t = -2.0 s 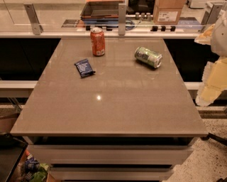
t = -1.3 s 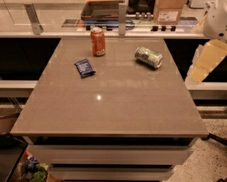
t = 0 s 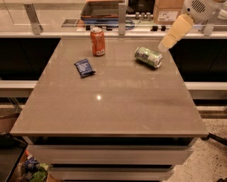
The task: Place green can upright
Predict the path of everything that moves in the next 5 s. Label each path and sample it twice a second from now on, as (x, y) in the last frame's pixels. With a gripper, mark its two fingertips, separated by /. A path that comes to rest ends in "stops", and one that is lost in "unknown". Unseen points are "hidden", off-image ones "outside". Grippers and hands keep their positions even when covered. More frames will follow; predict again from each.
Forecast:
robot gripper: (161, 49)/(184, 23) (152, 48)/(174, 26) (147, 48)/(171, 27) (145, 49)/(171, 28) (145, 50)/(173, 32) (143, 52)/(172, 34) (140, 54)/(167, 39) (139, 56)/(166, 41) (139, 58)/(166, 43) (139, 59)/(165, 44) (137, 60)/(162, 43)

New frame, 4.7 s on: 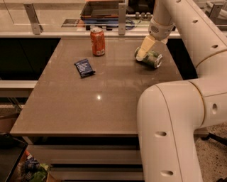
green can: (148, 58) (148, 58) (148, 58) (149, 57) (150, 56) (150, 55) (150, 54) (150, 53) (151, 48) (155, 42) (157, 36)
robot gripper: (138, 59)/(164, 44) (137, 60)/(162, 44) (138, 62)/(162, 45) (140, 62)/(161, 47) (142, 60)/(154, 50) (142, 60)/(154, 49) (142, 59)/(154, 49) (142, 57)/(154, 47) (143, 53)/(156, 42) (147, 47)/(159, 36) (149, 41)/(160, 31)

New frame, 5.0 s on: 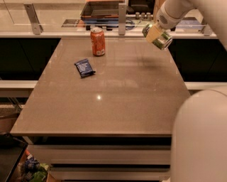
green can: (157, 36) (157, 38) (157, 36) (156, 33) (154, 31) (153, 30) (152, 31) (152, 33) (152, 36) (149, 38) (146, 41)
robot gripper: (149, 41)/(160, 31) (148, 43)/(158, 32) (148, 42)/(157, 31) (147, 39)/(156, 27) (146, 37)/(155, 24) (146, 37)/(154, 24) (145, 37)/(153, 24) (145, 39)/(153, 26) (146, 41)/(153, 28) (143, 44)/(150, 31) (140, 46)/(148, 33)

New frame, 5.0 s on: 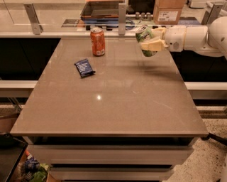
green can: (146, 41) (146, 42) (146, 42) (146, 43) (146, 45) (146, 46) (146, 46) (147, 47) (147, 48) (146, 48) (145, 48)
robot gripper: (140, 46)/(148, 33) (140, 46)/(147, 35) (139, 45)/(147, 35) (139, 45)/(147, 36) (139, 47)/(148, 38) (140, 48)/(148, 40) (139, 48)/(148, 40) (140, 48)/(149, 40) (140, 48)/(149, 41) (139, 48)/(148, 41) (138, 53)/(148, 40)

